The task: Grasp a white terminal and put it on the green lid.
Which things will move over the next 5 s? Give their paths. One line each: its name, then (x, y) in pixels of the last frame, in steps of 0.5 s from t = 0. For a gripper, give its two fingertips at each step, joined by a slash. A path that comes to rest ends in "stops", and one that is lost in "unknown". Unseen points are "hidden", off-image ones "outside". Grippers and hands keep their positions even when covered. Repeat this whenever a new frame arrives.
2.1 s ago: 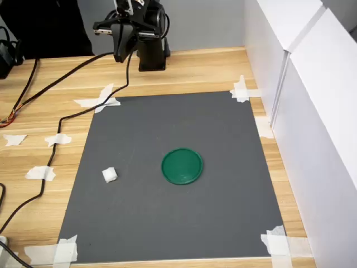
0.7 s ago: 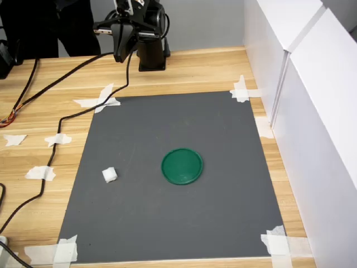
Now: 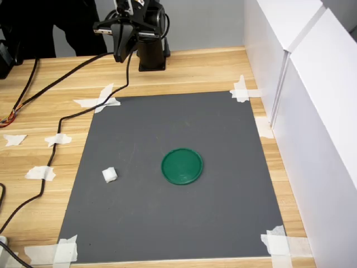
gripper: (119, 60)/(119, 60) (119, 60)/(119, 60) (120, 61)/(120, 61) (127, 57)/(127, 57) (127, 61)/(127, 61) (128, 78)/(118, 80) (132, 108)/(99, 111) (128, 145)/(93, 151) (132, 161)/(100, 168) (137, 167)/(106, 175) (137, 165)/(106, 174)

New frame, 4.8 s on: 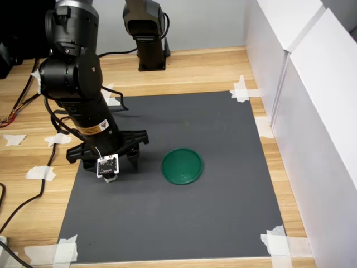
white terminal block: (110, 175) (110, 175) (110, 175) (110, 175) (110, 175) (106, 175) (110, 174) (165, 161) (172, 162) (180, 163) (181, 164)
gripper: (137, 166)/(106, 174) (134, 163)/(102, 171) (126, 162)/(94, 169) (121, 166)/(88, 174) (122, 171)/(91, 178) (114, 173)/(99, 177) (115, 171)/(101, 174) (174, 156)/(161, 162) (184, 159)/(171, 166) (186, 159)/(174, 166) (193, 153)/(169, 164)

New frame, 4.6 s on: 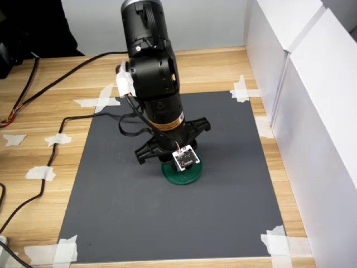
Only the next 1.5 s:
gripper: (187, 159)/(173, 166) (191, 151)/(169, 161) (89, 97)/(89, 97) (109, 43)/(109, 43)

